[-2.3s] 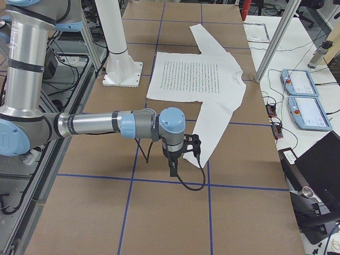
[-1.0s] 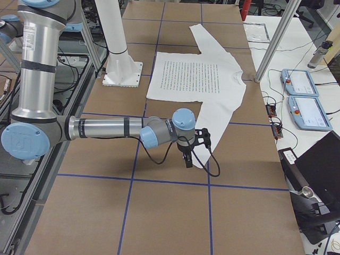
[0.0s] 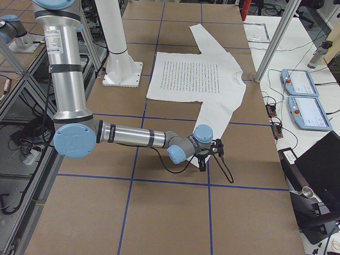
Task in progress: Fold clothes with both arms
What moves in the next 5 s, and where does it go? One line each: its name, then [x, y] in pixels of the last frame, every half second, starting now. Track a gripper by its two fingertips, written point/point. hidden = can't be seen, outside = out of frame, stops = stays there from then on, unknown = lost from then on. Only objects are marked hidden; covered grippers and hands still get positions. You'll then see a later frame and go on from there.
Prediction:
white long-sleeved printed shirt: [203, 87] [203, 87] [203, 87] [203, 87] [203, 85] [202, 83] [202, 81] [201, 79] [200, 76] stops
robot's right gripper: [199, 154]/[201, 168] [197, 157]/[200, 171] [198, 158]/[199, 168] [201, 160]/[201, 160] [207, 146]/[207, 146] [213, 108]/[213, 108] [216, 79]/[216, 79] [221, 59]/[221, 59] [221, 49]/[221, 49] [216, 47]/[216, 47] [214, 45]/[214, 45]

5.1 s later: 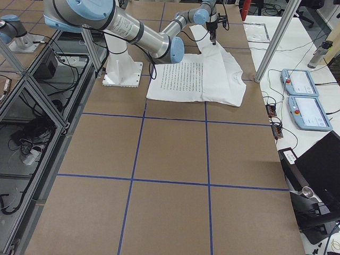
robot's left gripper: outside outside outside outside outside/[198, 3] [198, 4]/[194, 8] [193, 15]/[190, 19] [190, 23]/[188, 27] [190, 26]/[188, 30] stops
robot's right gripper: [214, 44]/[214, 45] [215, 41]/[214, 45] [217, 41]/[216, 49] [223, 50]/[224, 58] [227, 67]/[230, 76] [226, 96]/[233, 107] [210, 122]/[219, 135] [205, 127]/[213, 140] stops

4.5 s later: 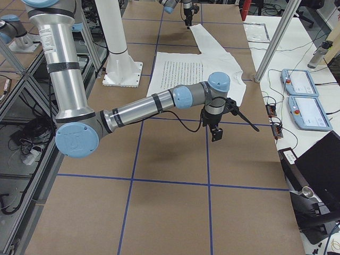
robot's left gripper: [190, 27]/[188, 30] [190, 27]/[189, 30] [190, 29]/[190, 29] [192, 28]/[192, 28] [206, 23]/[206, 23] [217, 23]/[217, 23] [212, 37]/[212, 37] [203, 55]/[203, 55] [196, 69]/[196, 69] [191, 74]/[189, 76] [194, 65]/[192, 67]
robot's right gripper: [205, 127]/[213, 140] [205, 126]/[213, 140] [205, 126]/[213, 139] [205, 125]/[213, 139] [205, 126]/[213, 139] [204, 126]/[213, 140] [205, 127]/[213, 140] [205, 127]/[213, 141] [205, 127]/[213, 142] [206, 126]/[214, 140] [210, 109]/[216, 122]

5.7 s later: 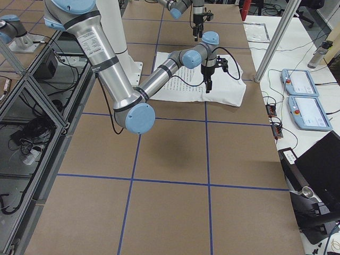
robot's left gripper: [200, 39]/[196, 42] [201, 32]/[196, 35] [201, 32]/[196, 35] [201, 32]/[196, 35] [201, 32]/[196, 35] [201, 32]/[196, 35] [201, 32]/[196, 35] [201, 32]/[196, 35] [201, 32]/[196, 35] [200, 32]/[196, 35] [197, 30]/[194, 33]
robot's right gripper: [205, 82]/[207, 93] [204, 74]/[204, 82] [204, 73]/[204, 79] [203, 75]/[203, 82] [201, 77]/[202, 82] [201, 79]/[201, 82] [201, 80]/[201, 82] [202, 82]/[202, 82] [201, 86]/[201, 86] [201, 93]/[201, 93] [195, 85]/[196, 92]

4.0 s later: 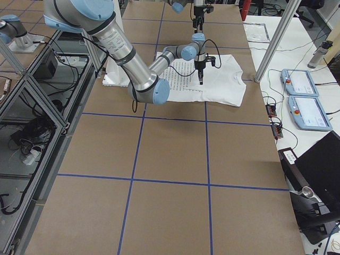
robot's left gripper: [201, 32]/[196, 35] [200, 32]/[196, 35] [198, 30]/[194, 33] [185, 32]/[183, 35] [170, 42]/[169, 45] [161, 50]/[160, 53] [160, 52]/[159, 56] [159, 53]/[159, 56] [159, 55]/[159, 56] [158, 54]/[158, 55] [156, 53]/[156, 54]
robot's right gripper: [201, 85]/[201, 85] [201, 93]/[201, 93] [196, 85]/[197, 92] [176, 81]/[176, 91] [161, 85]/[159, 95] [157, 86]/[155, 96] [157, 86]/[155, 96] [156, 86]/[155, 96] [156, 86]/[155, 96] [154, 87]/[152, 97] [150, 87]/[145, 97]

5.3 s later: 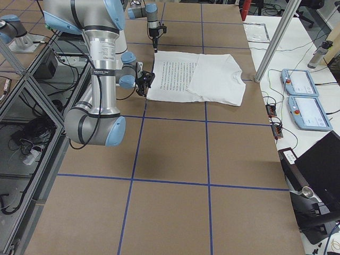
robot's left gripper: [156, 53]/[156, 54] [156, 53]/[156, 54] [156, 53]/[156, 54] [156, 53]/[156, 54] [153, 47]/[153, 47] [149, 29]/[149, 29] [166, 30]/[166, 30] [186, 31]/[186, 31] [198, 40]/[198, 40] [205, 49]/[205, 50] [206, 52]/[206, 52]
robot's right gripper: [150, 88]/[146, 97] [151, 92]/[147, 100] [152, 95]/[149, 100] [150, 98]/[150, 98] [142, 88]/[142, 88] [142, 76]/[142, 76] [162, 74]/[161, 74] [186, 74]/[186, 74] [204, 80]/[204, 81] [215, 91]/[215, 91] [216, 98]/[216, 98]

